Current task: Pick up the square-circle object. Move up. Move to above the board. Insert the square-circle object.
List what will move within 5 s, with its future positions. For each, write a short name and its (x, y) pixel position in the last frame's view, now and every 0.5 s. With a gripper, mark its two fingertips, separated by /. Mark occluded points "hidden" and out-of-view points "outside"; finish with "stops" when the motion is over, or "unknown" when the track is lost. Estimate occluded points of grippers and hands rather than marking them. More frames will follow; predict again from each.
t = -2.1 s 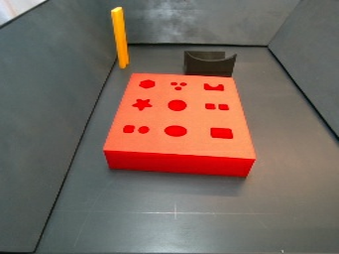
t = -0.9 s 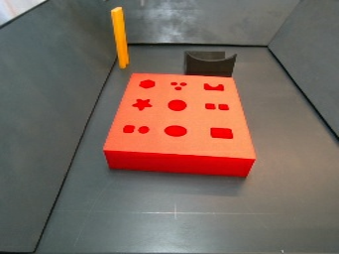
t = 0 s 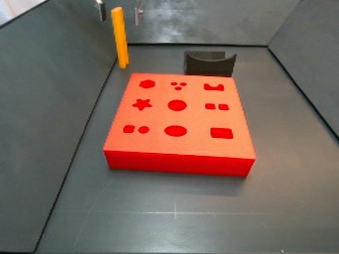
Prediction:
yellow two-pronged peg: (120, 37) (120, 37) (119, 36) (119, 31) (113, 16) (103, 1) (99, 0) hidden hidden hidden hidden
gripper: (137, 25)/(107, 21) (128, 22)/(114, 21) (127, 22)/(113, 20) (126, 17)/(113, 15) outside outside outside outside stops

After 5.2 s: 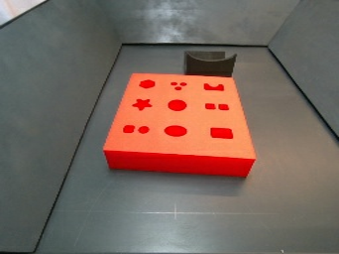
yellow two-pronged peg: hidden hidden hidden hidden hidden hidden (135, 0) (162, 0) (158, 2) (155, 4) (152, 11)

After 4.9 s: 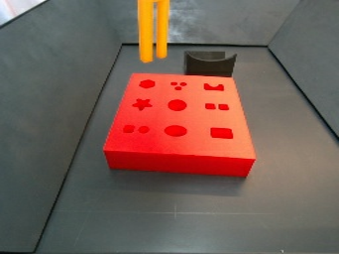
yellow two-pronged peg: (153, 8) (146, 23) (140, 37) (133, 52) (133, 64) (131, 76) (129, 82) (127, 84) (135, 87) (141, 92) (140, 105)
red board with shaped holes: (180, 124) (180, 124) (180, 124) (180, 124) (180, 124) (180, 124) (180, 124) (180, 124) (184, 122) stops
gripper: outside outside (152, 10)/(155, 0) (134, 33)/(140, 22) (134, 50)/(140, 37) (129, 62)/(135, 50) (128, 70)/(134, 57) (126, 72)/(132, 58) (137, 73)/(142, 61) (142, 82)/(146, 69) (140, 95)/(145, 82)

